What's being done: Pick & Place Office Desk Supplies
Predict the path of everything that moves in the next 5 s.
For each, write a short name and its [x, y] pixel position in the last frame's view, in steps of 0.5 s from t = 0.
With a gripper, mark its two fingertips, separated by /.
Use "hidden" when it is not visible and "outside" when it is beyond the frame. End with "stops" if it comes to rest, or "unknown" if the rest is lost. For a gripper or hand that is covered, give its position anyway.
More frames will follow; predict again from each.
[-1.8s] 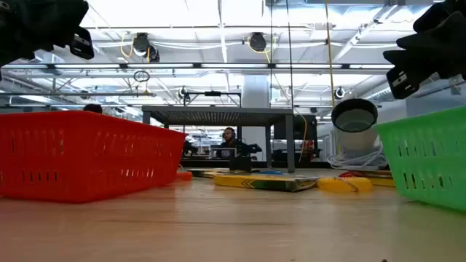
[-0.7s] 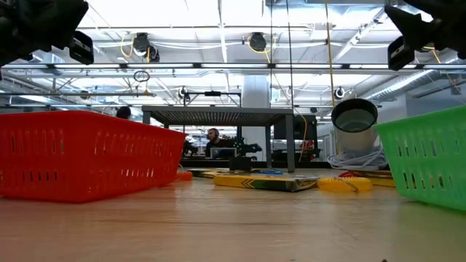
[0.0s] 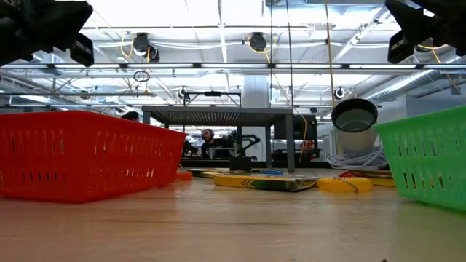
robot's left gripper: [90, 6]/[86, 3] [91, 7]/[87, 4] [92, 8]/[89, 5] [92, 4]/[89, 1] [97, 7]/[93, 4] [96, 17]/[93, 14] [106, 43]/[103, 41] [118, 53]/[115, 51] stops
robot's right gripper: [398, 6]/[386, 17] outside/[381, 1] outside/[349, 2] outside/[307, 4] [280, 35]/[274, 41] [269, 106]/[263, 110] [246, 101]/[241, 105] [237, 125]/[233, 128] [246, 140]/[242, 141] [248, 150]/[244, 151] [250, 158]/[244, 158]

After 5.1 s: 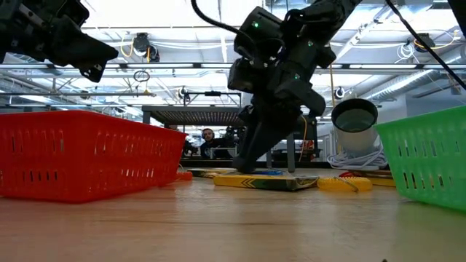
black tape roll: [242, 164] [240, 161] [237, 157] [234, 154] [277, 90] [351, 40] [420, 21] [460, 22] hidden hidden hidden
robot's left gripper: [118, 54]/[115, 51] [118, 54]/[115, 52] [118, 54]/[115, 52] [118, 54]/[115, 52] [118, 54]/[115, 52] [118, 54]/[115, 51] [118, 51]/[116, 49] [118, 51]/[116, 49] [119, 54]/[117, 52] [127, 73]/[126, 70] [135, 50]/[133, 48]
robot's right gripper: [250, 162]/[244, 163] [243, 161]/[238, 161] [235, 157]/[235, 157] [233, 141]/[233, 141] [229, 55]/[229, 55] [308, 12]/[308, 12] outside outside outside outside outside/[379, 29]

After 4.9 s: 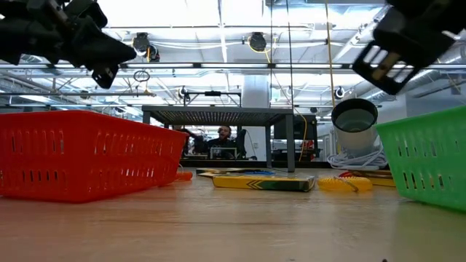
red tape roll: [354, 175] [354, 175] [354, 175] [354, 175] [358, 174] [356, 172] [342, 140] [444, 12] [451, 29] [456, 40] hidden
robot's right gripper: outside/[400, 18] [344, 78]/[330, 94] [344, 153]/[338, 158] [352, 161]/[344, 165] [362, 173]/[354, 175] [354, 176]/[354, 176] [326, 123]/[326, 123] outside outside outside outside

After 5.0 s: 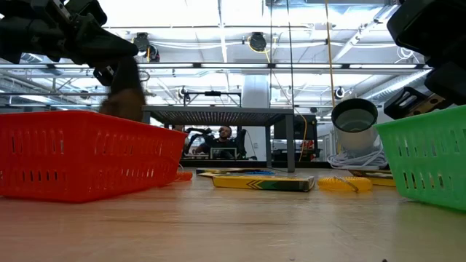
yellow coil keychain: [344, 184] [344, 184] [344, 184] [344, 184] [349, 184] [353, 184] [353, 184] [347, 177] [261, 17] [217, 1] [213, 10]
robot's left gripper: [138, 49]/[137, 46] [138, 49]/[137, 46] [138, 49]/[137, 46] [138, 49]/[137, 46] [138, 50]/[137, 47] [138, 53]/[136, 50] [138, 53]/[136, 50] [138, 53]/[136, 50] [139, 42]/[137, 39] [147, 14]/[144, 10] outside
robot's right gripper: outside outside [381, 17]/[358, 41] [327, 84]/[318, 95] [337, 157]/[327, 159] [348, 176]/[338, 177] [353, 195]/[343, 194] [341, 166]/[341, 166] [248, 27]/[248, 27] outside [207, 30]/[207, 30]

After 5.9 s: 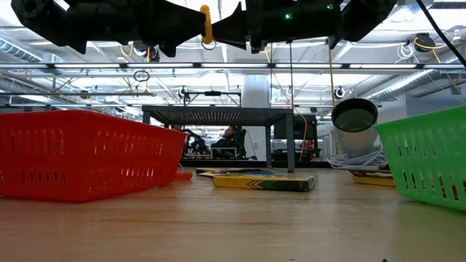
yellow coil keychain: [207, 25] [207, 25] [207, 25] [208, 25] [208, 26] [208, 26] [208, 26] [213, 30] [221, 36] [216, 36] [213, 37]
robot's left gripper: [210, 23]/[206, 16] [210, 21]/[206, 13] [209, 18]/[207, 12] [208, 15]/[208, 15] [209, 16]/[207, 10] [211, 20]/[205, 6] [210, 20]/[206, 7] [212, 28]/[211, 16] [244, 37]/[246, 27] [239, 38]/[240, 29] [232, 39]/[232, 31]

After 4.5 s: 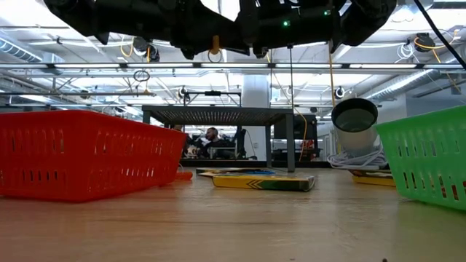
yellow coil keychain: [216, 36] [213, 37] [212, 38] [210, 39] [209, 38] [198, 36] [157, 39] [76, 27] [10, 6] hidden hidden
robot's left gripper: [239, 38]/[240, 29] [232, 39]/[232, 31] [231, 44]/[231, 37] [230, 43]/[231, 42] [230, 43]/[230, 43] [218, 38]/[218, 37] [178, 46]/[178, 45] [91, 34]/[90, 32] outside outside outside
robot's right gripper: [207, 41]/[207, 41] [206, 40]/[206, 40] [206, 40]/[206, 40] [206, 40]/[206, 40] [205, 39]/[207, 42] [207, 34]/[211, 40] [213, 31]/[216, 38] [222, 59]/[226, 63] [232, 82]/[235, 84] stops

